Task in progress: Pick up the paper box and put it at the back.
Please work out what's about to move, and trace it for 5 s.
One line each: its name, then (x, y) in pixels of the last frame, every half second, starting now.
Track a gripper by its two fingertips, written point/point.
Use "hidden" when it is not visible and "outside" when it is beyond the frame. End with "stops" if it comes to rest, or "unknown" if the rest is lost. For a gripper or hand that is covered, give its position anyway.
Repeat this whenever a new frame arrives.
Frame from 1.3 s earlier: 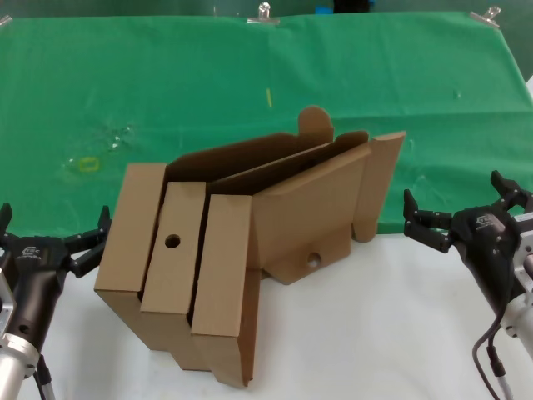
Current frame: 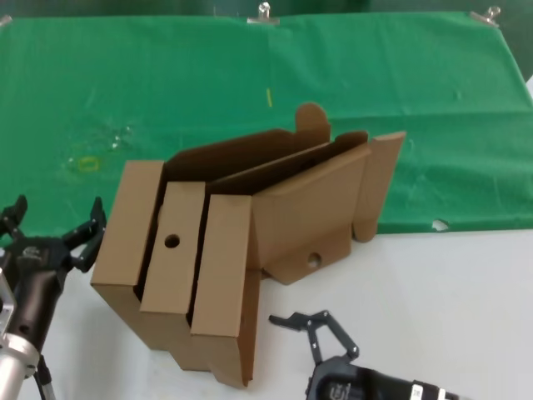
brown cardboard box with open lid: (279, 243) (279, 243) (279, 243) (278, 245) (330, 226) (427, 182) (508, 129) (473, 151) (465, 156) stops
left gripper: (22, 197)/(98, 198) (43, 191)/(82, 192) (57, 190)/(67, 190) (60, 190)/(66, 190) (60, 190)/(66, 190) (59, 190)/(65, 190) (59, 190)/(65, 190) (59, 190)/(65, 190) (56, 190)/(68, 190) (49, 190)/(75, 191) (31, 193)/(91, 195)
right gripper: (258, 398)/(270, 318) (220, 398)/(242, 330) (202, 389)/(238, 341) (208, 370)/(236, 354) (284, 363)/(311, 359) (400, 318)/(418, 315) (491, 246)/(494, 241) (478, 236)/(479, 223) (464, 237)/(478, 195) (450, 237)/(482, 170) (433, 231)/(489, 160)

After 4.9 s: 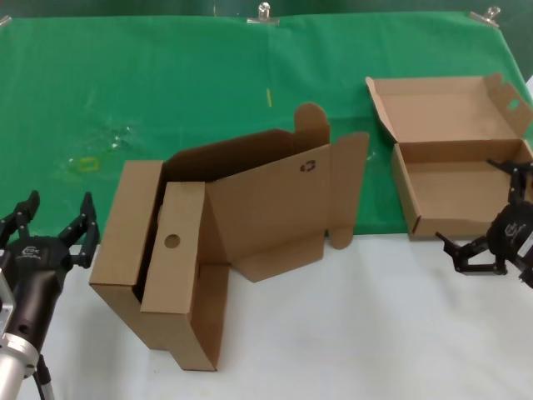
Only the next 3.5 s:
left gripper: (35, 192)/(88, 193) (17, 199)/(101, 200) (8, 204)/(105, 205) stops
right gripper: (436, 233)/(488, 161) (423, 221)/(491, 159) (414, 208)/(493, 162) (409, 196)/(495, 168) (409, 191)/(496, 173) stops

